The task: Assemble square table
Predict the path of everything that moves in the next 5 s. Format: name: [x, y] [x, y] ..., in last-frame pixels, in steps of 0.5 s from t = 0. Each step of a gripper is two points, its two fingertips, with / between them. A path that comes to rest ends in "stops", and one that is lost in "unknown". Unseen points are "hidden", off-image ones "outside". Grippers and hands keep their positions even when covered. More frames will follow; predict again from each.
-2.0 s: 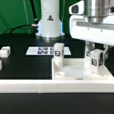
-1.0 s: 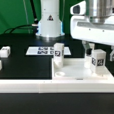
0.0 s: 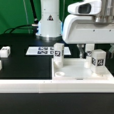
white table leg: [98, 62] [95, 62] [94, 63] [94, 63] [94, 62] [94, 62] [95, 62] stops
white square tabletop: [78, 70] [75, 70] stops
white table leg: [59, 55] [59, 55] [58, 55] [57, 55] [56, 55] [55, 56] stops
white table leg: [89, 56] [89, 56] [89, 56] [88, 56] [87, 56] [85, 56] stops
gripper: [86, 58]/[106, 57] [88, 58]/[101, 57] [90, 58]/[99, 57] [90, 57]/[100, 58] [92, 57]/[102, 59] [91, 56]/[99, 59] [92, 56]/[100, 59] [87, 56]/[109, 60] [86, 57]/[109, 58] [86, 58]/[107, 57] [89, 58]/[103, 57]

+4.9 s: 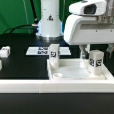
white table leg: [96, 62] [95, 63] [95, 63] [95, 63] [97, 62] stops
white square tabletop: [75, 71] [74, 71] [74, 71] [74, 71] [76, 71] [78, 71] [78, 71] [78, 71] [78, 71] [78, 71] [77, 71]
white table leg: [54, 56] [54, 56] [54, 56] [54, 56] [55, 56] [58, 56] stops
white table leg: [85, 56] [85, 56] [85, 56] [85, 56] [85, 55] [88, 56] stops
gripper: [87, 58]/[105, 57] [92, 58]/[100, 58] [90, 58]/[100, 59] [90, 58]/[100, 59] [94, 57]/[102, 60] [94, 57]/[102, 60] [90, 57]/[112, 61] [89, 58]/[111, 60] [88, 59]/[108, 59] [93, 59]/[103, 59] [93, 59]/[103, 59]

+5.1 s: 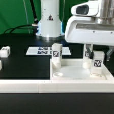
gripper: [93, 58]/[104, 60] [94, 58]/[103, 60] [94, 58]/[101, 61] [93, 57]/[103, 63] [93, 57]/[113, 62] [91, 59]/[113, 61] [89, 60]/[111, 60] [90, 60]/[107, 60] [94, 60]/[103, 60] [94, 60]/[104, 61] [94, 60]/[103, 62]

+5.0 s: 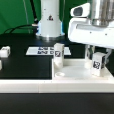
gripper: [94, 60]/[103, 62] [95, 59]/[101, 62] [95, 59]/[99, 62] [93, 58]/[103, 64] [90, 58]/[109, 63] [89, 59]/[111, 63] [87, 60]/[110, 62] [92, 61]/[105, 61] [93, 61]/[103, 61] [94, 60]/[104, 62] [96, 60]/[103, 63]

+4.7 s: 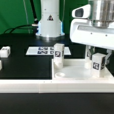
gripper: [95, 60]/[104, 62] [96, 60]/[102, 63] [98, 60]/[100, 63] [95, 58]/[106, 65] [91, 59]/[111, 64] [89, 61]/[112, 63] [88, 61]/[110, 62] [94, 61]/[104, 62] [94, 61]/[104, 62] [95, 60]/[103, 63] [95, 60]/[101, 63]

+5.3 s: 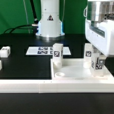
white table leg: [98, 65] [98, 65] [98, 65] [98, 65] [98, 65] [97, 65] [96, 65] [93, 65] [91, 65] stops
white square tabletop: [78, 71] [78, 71] [78, 71] [78, 71] [78, 71] [77, 70] [76, 70] [73, 68] [73, 69] stops
white table leg: [58, 56] [59, 56] [59, 56] [59, 56] [59, 56] [59, 55] [59, 54] [60, 52] [58, 54] stops
gripper: [97, 60]/[100, 63] [97, 58]/[101, 64] [92, 58]/[108, 65] [89, 59]/[110, 63] [88, 61]/[110, 62] [88, 61]/[105, 62] [91, 62]/[101, 62] [89, 61]/[99, 63] [83, 59]/[96, 62] [68, 45]/[90, 47] [51, 44]/[73, 46]

